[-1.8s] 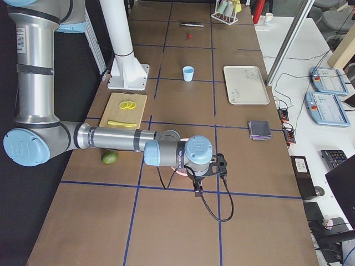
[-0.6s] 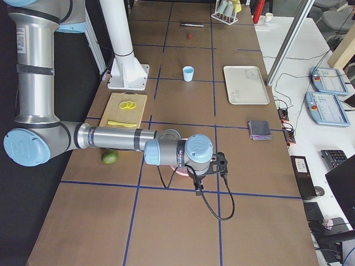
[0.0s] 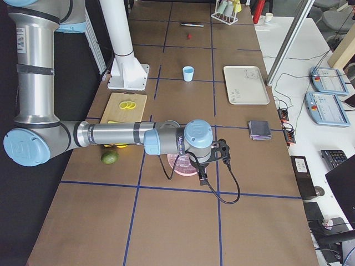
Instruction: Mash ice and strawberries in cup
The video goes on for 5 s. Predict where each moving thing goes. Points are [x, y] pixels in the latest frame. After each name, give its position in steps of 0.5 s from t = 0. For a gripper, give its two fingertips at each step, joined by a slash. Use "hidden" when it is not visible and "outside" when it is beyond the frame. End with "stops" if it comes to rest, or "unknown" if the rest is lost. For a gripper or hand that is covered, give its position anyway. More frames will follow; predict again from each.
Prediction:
clear ice cube: [183, 162] [183, 162] [183, 162] [183, 162] [183, 162] [183, 162] [183, 162] [182, 162] [182, 161] [182, 150] [184, 125]
robot's right gripper: [198, 160]/[202, 180] [197, 149]/[200, 168] [190, 139]/[191, 157] [184, 141]/[184, 157] [182, 147]/[181, 161] [181, 151]/[182, 164] [182, 151]/[183, 164] [182, 152]/[182, 163] [181, 155]/[182, 158] [182, 144]/[183, 148] [186, 128]/[187, 132]

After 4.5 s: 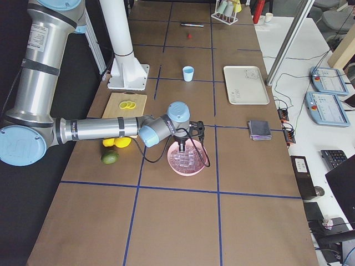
clear ice cube: [182, 152] [184, 126] [186, 101] [187, 75] [187, 71] [187, 68] hidden hidden hidden hidden hidden
robot's right gripper: [182, 145]/[183, 149] [186, 130]/[186, 134] [197, 99]/[197, 103] [189, 71]/[188, 74] [188, 64]/[188, 66] [188, 65]/[188, 67] [188, 65]/[188, 68] [189, 61]/[188, 68] [190, 59]/[188, 68] [193, 62]/[192, 72] [198, 78]/[197, 90]

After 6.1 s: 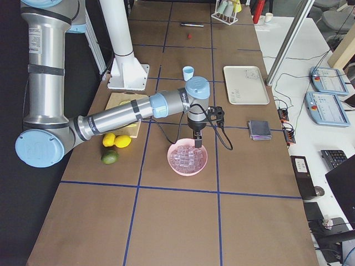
robot's right gripper: [197, 133]/[198, 149] [197, 140]/[197, 156] [192, 148]/[191, 162] [191, 152]/[191, 164] [190, 154]/[190, 164] [191, 154]/[191, 164] [193, 155]/[194, 165] [192, 156]/[192, 166] stops

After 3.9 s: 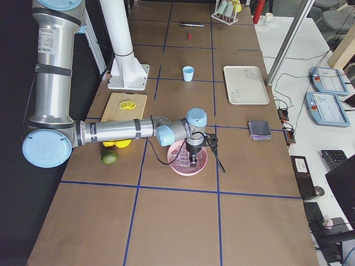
clear ice cube: [193, 165] [193, 165] [193, 165] [193, 165] [193, 165] [192, 162] [187, 156] [192, 134] [193, 101] [192, 68] [190, 65]
robot's right gripper: [192, 156]/[192, 166] [192, 158]/[192, 167] [192, 158]/[192, 167] [191, 159]/[192, 167] [191, 158]/[191, 166] [191, 160]/[191, 164] [187, 153]/[187, 157] [194, 123]/[194, 127] [196, 76]/[196, 79] [191, 61]/[190, 64] [190, 62]/[190, 64]

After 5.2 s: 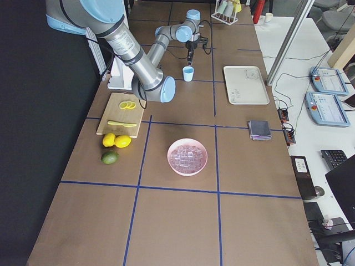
robot's right gripper: [190, 63]/[190, 65] [190, 64]/[189, 66] [189, 65]/[189, 67] [190, 61]/[188, 68] [192, 58]/[189, 67] [193, 66]/[192, 77] [192, 96]/[192, 110] [191, 132]/[191, 147] [193, 142]/[192, 157] [193, 144]/[191, 159] [192, 146]/[190, 160]

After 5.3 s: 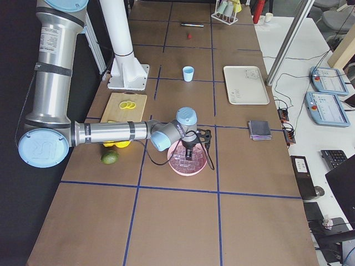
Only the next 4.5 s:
clear ice cube: [189, 159] [190, 159] [192, 149] [196, 134] [199, 119] [195, 97] [190, 75] hidden hidden hidden
robot's right gripper: [191, 149]/[190, 159] [191, 149]/[190, 159] [191, 152]/[191, 156] [193, 146]/[192, 150] [201, 115]/[201, 119] [196, 77]/[195, 80] [189, 65]/[188, 67] [189, 65]/[188, 67] [189, 66]/[188, 68] [190, 61]/[188, 69]

